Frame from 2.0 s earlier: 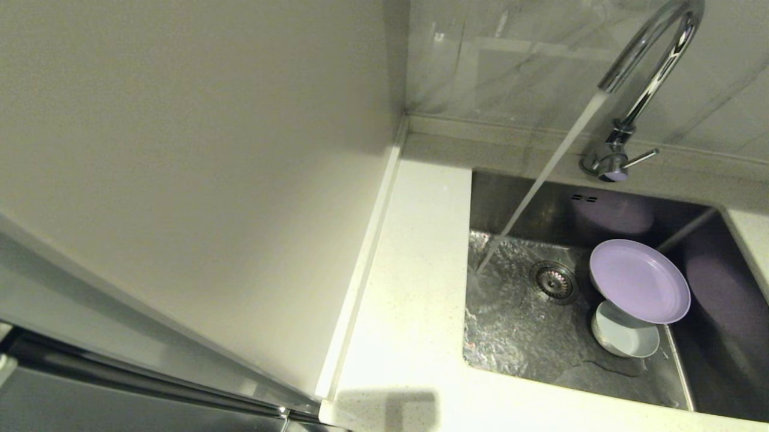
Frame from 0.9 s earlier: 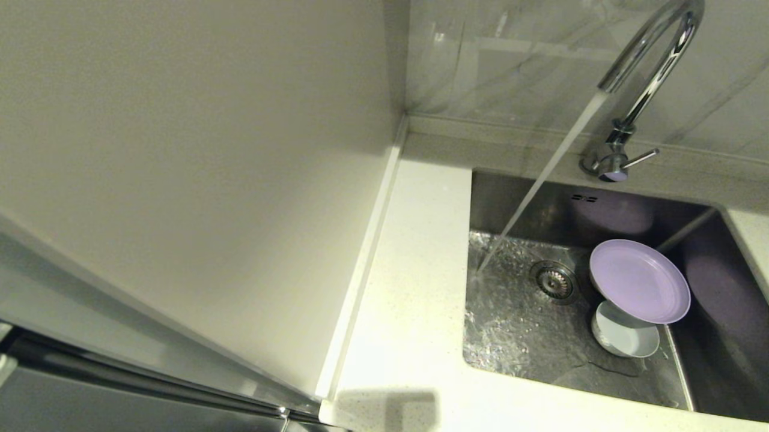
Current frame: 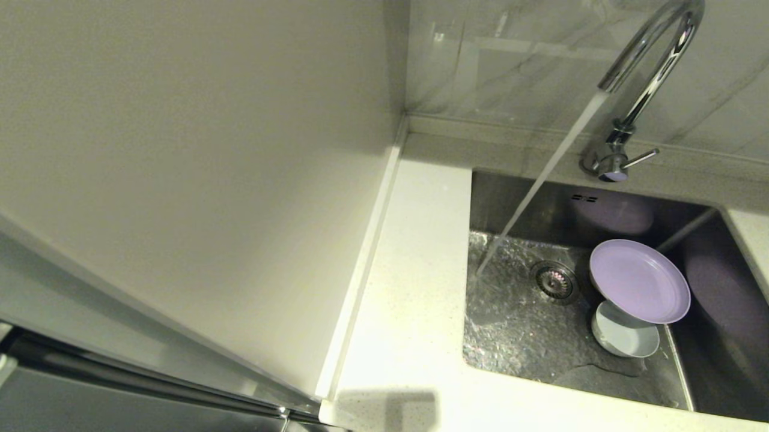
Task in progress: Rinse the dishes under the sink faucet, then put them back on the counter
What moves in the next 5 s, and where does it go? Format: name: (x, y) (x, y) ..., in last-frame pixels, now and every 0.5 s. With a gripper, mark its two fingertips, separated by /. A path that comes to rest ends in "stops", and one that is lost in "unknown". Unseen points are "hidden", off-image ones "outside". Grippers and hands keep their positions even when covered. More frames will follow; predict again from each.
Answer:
robot's right gripper: outside outside outside outside outside outside outside (737, 257)/(737, 259) (700, 209)/(699, 211) (654, 214)/(654, 215) (633, 200)/(633, 201)

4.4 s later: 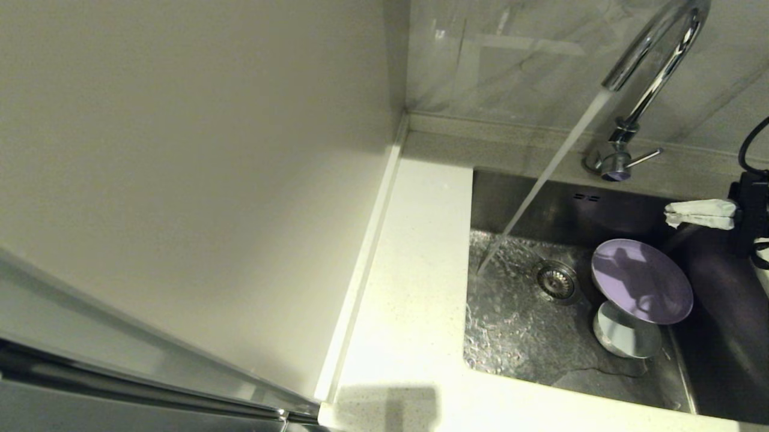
robot's right gripper: (663, 215)/(662, 216) (634, 205)/(634, 206) (632, 179)/(632, 180) (638, 158)/(637, 159) (646, 155)/(645, 157) (660, 163)/(659, 165) (654, 171)/(653, 172) (638, 163)/(637, 165) (628, 158)/(628, 159) (623, 150)/(623, 151) (639, 140)/(638, 141)

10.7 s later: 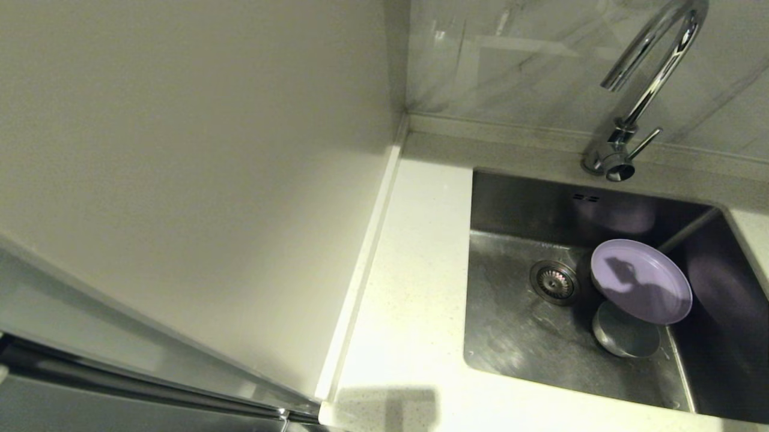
robot's right gripper: outside (756, 201)/(756, 202) outside (767, 341)/(767, 339) (654, 277)/(655, 275) (606, 247)/(607, 246) (596, 252)/(597, 251) (595, 250)/(596, 249) (602, 292)/(624, 270) (574, 287)/(616, 268) (558, 249)/(602, 234)

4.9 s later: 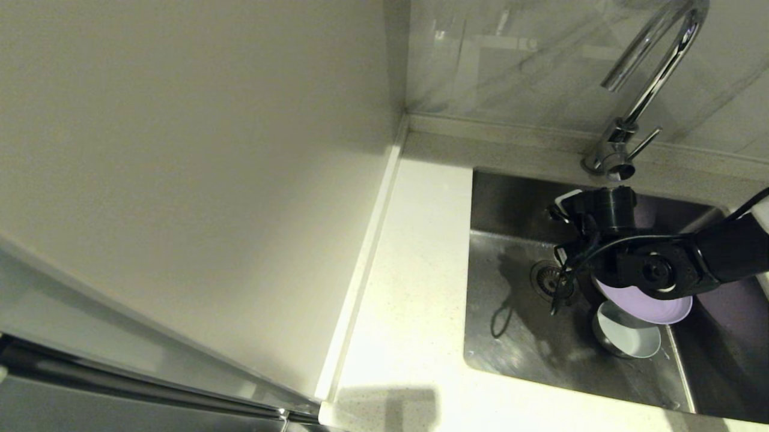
robot's right gripper: (558, 252)/(603, 237) (567, 245)/(609, 226) (590, 259)/(629, 235) (597, 272)/(632, 244) (601, 282)/(634, 252) (603, 276)/(639, 245) (605, 291)/(639, 259) (599, 303)/(632, 271) (588, 300)/(621, 270) (581, 292)/(615, 265) (584, 289)/(611, 268)

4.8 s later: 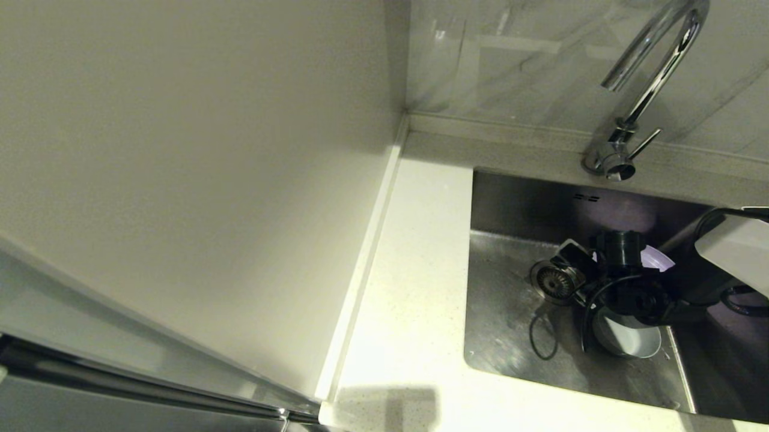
purple plate: (638, 276) (638, 275) (655, 266) (676, 271) (723, 308) (760, 353) (758, 296) (763, 189) (768, 82) (768, 89) (768, 171)
robot's right gripper: (579, 292)/(613, 266) (589, 281)/(606, 269) (600, 274)/(601, 273) (613, 273)/(614, 273) (680, 317)/(681, 316) (746, 377)/(747, 376) (762, 350)/(763, 348) outside outside outside outside

